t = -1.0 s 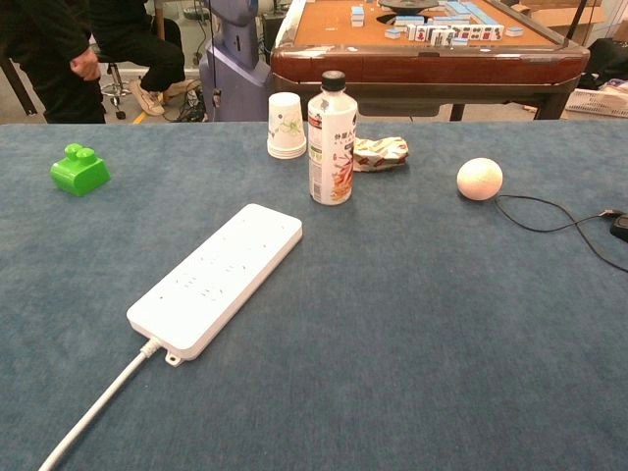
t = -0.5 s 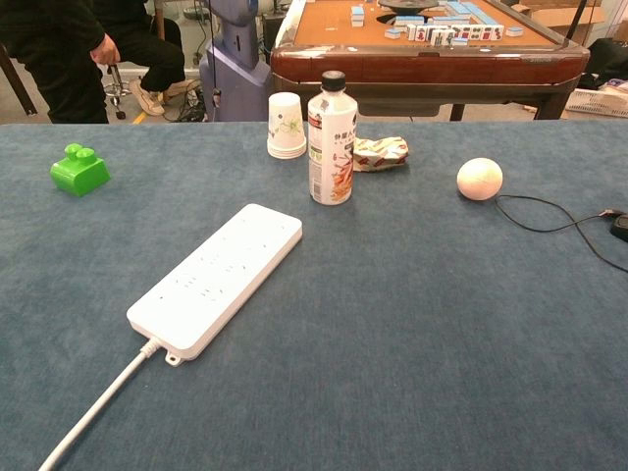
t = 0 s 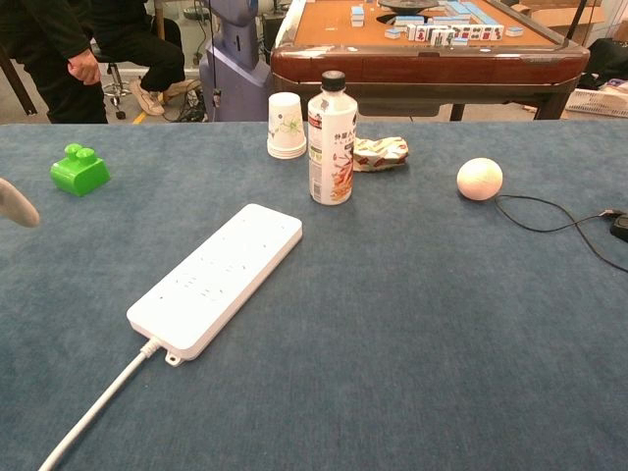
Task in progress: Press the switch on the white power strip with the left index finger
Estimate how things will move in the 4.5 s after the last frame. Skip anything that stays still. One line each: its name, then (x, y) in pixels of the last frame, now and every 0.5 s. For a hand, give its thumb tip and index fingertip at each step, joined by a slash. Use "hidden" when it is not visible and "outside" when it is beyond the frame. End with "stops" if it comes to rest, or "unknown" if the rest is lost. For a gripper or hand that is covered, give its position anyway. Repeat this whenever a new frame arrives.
left robot hand: (0, 245)/(35, 223) (47, 294)/(124, 280) (78, 312)/(149, 291) (96, 312)/(158, 291) (104, 313)/(162, 297) (119, 319)/(175, 304) (119, 322)/(175, 308) (124, 321)/(179, 306) (100, 268)/(166, 251) (0, 186)/(18, 160)

